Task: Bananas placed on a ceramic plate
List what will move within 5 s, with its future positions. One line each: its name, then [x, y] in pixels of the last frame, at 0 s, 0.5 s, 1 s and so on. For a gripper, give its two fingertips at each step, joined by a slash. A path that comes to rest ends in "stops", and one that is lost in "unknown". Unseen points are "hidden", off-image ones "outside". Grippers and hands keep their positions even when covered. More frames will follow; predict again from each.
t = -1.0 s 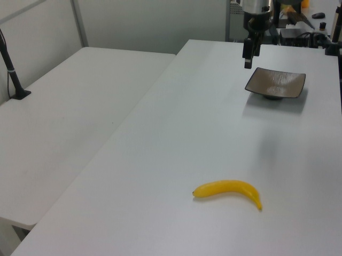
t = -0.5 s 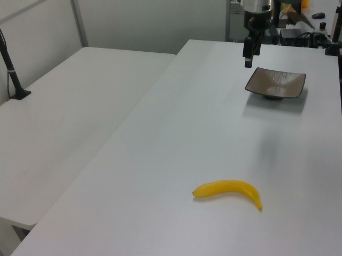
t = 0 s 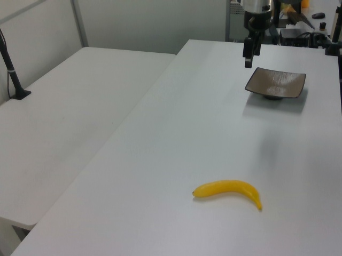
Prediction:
yellow banana: [228, 190] [228, 190] [228, 190] [228, 190] [228, 190] [228, 190] [228, 189] [227, 185] [237, 150] [251, 104] [265, 78]
gripper: [256, 56]/[248, 67] [253, 65]/[246, 75] [251, 91]/[246, 102] [243, 120]/[237, 132] [240, 155]/[235, 169] [243, 176]/[239, 192] [244, 187]/[242, 196] [240, 182]/[238, 188] [246, 144]/[246, 150] [258, 99]/[259, 104] [275, 70]/[275, 74]

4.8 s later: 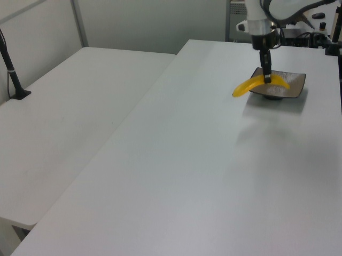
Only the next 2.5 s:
yellow banana: [260, 83] [274, 70] [271, 80] [269, 83] stops
gripper: [267, 79]/[268, 83] [284, 63]/[284, 67] [283, 58]/[283, 67] [280, 56]/[277, 64] [262, 47]/[255, 54] [251, 58]/[246, 68]

